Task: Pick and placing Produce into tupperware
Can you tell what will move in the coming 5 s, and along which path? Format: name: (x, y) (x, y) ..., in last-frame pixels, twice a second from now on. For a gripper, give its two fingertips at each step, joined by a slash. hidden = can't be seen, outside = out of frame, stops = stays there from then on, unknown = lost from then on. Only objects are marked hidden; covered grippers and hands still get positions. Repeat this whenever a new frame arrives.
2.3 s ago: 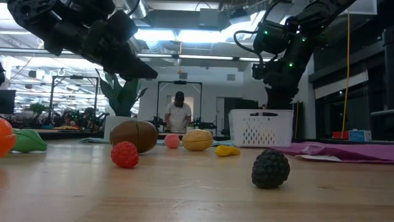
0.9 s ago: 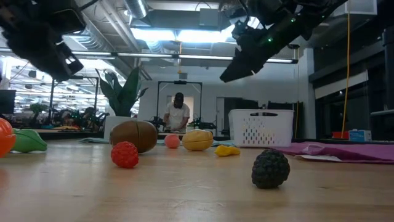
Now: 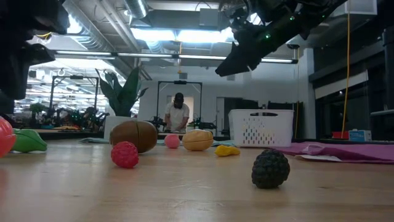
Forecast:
green toy pea pod: (22, 141) (22, 141) (22, 141) (22, 141) (23, 140) (23, 140) (24, 140) (25, 138) (47, 107) (96, 76) (133, 62)
robot's left gripper: (16, 95)/(14, 95) (20, 98)/(8, 95) (21, 101)/outside (23, 101)/outside (18, 128)/outside (14, 141)/outside (7, 145)/outside (7, 141)/outside (50, 109)/(42, 112) (97, 74)/(95, 73) (139, 62)/(137, 59)
robot's right gripper: (217, 72)/(220, 75) (217, 72)/(220, 75) (217, 72)/(220, 75) (217, 73)/(220, 76) (220, 82)/(223, 84) (218, 80)/(222, 82) (218, 79)/(221, 81) (218, 79)/(221, 81) (220, 82)/(222, 84) (233, 97)/(234, 98) (240, 89)/(237, 93)

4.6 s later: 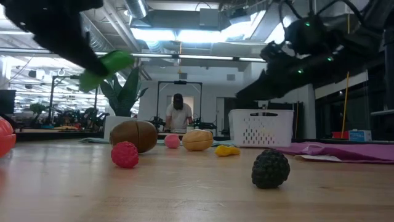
green toy pea pod: (105, 70) (140, 60) (148, 56) (158, 54) (173, 55) (189, 54) (206, 54) (205, 56) stops
robot's left gripper: (107, 73)/(105, 72) (144, 63)/(142, 59) (152, 51)/(148, 45) (161, 61)/(157, 56) (182, 61)/(178, 57) (210, 58)/(207, 54) (211, 57)/(208, 53) (211, 59)/(208, 55) (210, 62)/(207, 58) (210, 62)/(207, 58) (207, 58)/(202, 51)
robot's right gripper: (236, 96)/(236, 98) (239, 85)/(236, 89) (239, 71)/(234, 76) (238, 70)/(233, 76) (229, 50)/(224, 57) (227, 44)/(222, 51) (213, 42)/(209, 49) (192, 43)/(190, 49) (193, 47)/(191, 52) (193, 48)/(191, 51) (194, 43)/(192, 47)

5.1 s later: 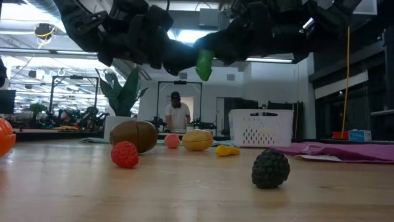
green toy pea pod: (205, 57) (211, 67) (225, 77) (247, 77) (269, 78) (262, 81) (267, 81) (268, 78) (266, 97) hidden hidden
robot's left gripper: (203, 60)/(198, 53) (171, 54)/(165, 47) (153, 57)/(150, 51) (150, 64)/(147, 59) stops
robot's right gripper: (196, 43)/(194, 47) (200, 52)/(200, 55) (212, 78)/(216, 79) (233, 78)/(238, 78) (257, 77)/(262, 78) (249, 79)/(252, 80) (252, 81)/(253, 81) (256, 78)/(256, 79) (255, 101)/(254, 102) (256, 117)/(255, 117) (254, 115)/(252, 115)

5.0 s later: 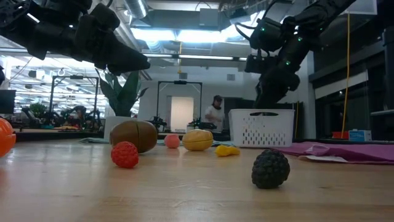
robot's left gripper: (150, 66)/(147, 60) (150, 64)/(147, 59) (150, 62)/(146, 56) (150, 63)/(146, 57) (149, 64)/(146, 57) (149, 64)/(146, 57) (150, 65)/(145, 56) (151, 66)/(142, 53) (129, 60)/(114, 46) (87, 37)/(60, 4) (30, 58)/outside
robot's right gripper: (254, 115)/(252, 115) (246, 87)/(245, 89) (244, 50)/(241, 55) (246, 57)/(243, 62) stops

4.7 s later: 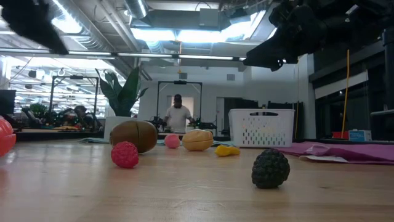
robot's left gripper: (66, 48)/(39, 16) (8, 56)/outside outside outside outside outside outside outside outside outside outside
robot's right gripper: (247, 56)/(243, 62) (248, 59)/(244, 65) (248, 59)/(245, 66) (248, 59)/(245, 66) (248, 59)/(245, 66) (251, 64)/(247, 71) stops

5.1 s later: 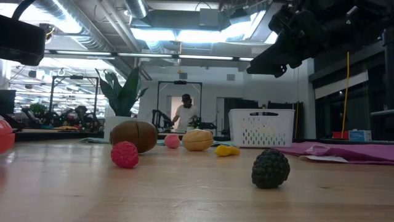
orange toy fruit: (1, 135) (71, 94) (141, 53) (180, 32) (172, 46) (173, 70) (181, 78) (186, 77) (183, 77) (180, 77) (177, 76)
robot's left gripper: outside (41, 97)/(41, 88) (140, 84)/(143, 70) (206, 37)/(207, 15) (184, 51)/(179, 33) (183, 81)/(177, 68) (193, 88)/(187, 78) (195, 88)/(190, 80) (192, 89)/(186, 80) (188, 89)/(181, 77) (186, 88)/(178, 75)
robot's right gripper: (250, 64)/(247, 71) (251, 64)/(247, 71) (251, 64)/(247, 70) (253, 62)/(247, 69) (253, 64)/(247, 68) (247, 53)/(241, 55) (244, 53)/(239, 53) (220, 69)/(217, 64) (211, 59)/(205, 51) (195, 72)/(186, 62) (181, 82)/(172, 67)

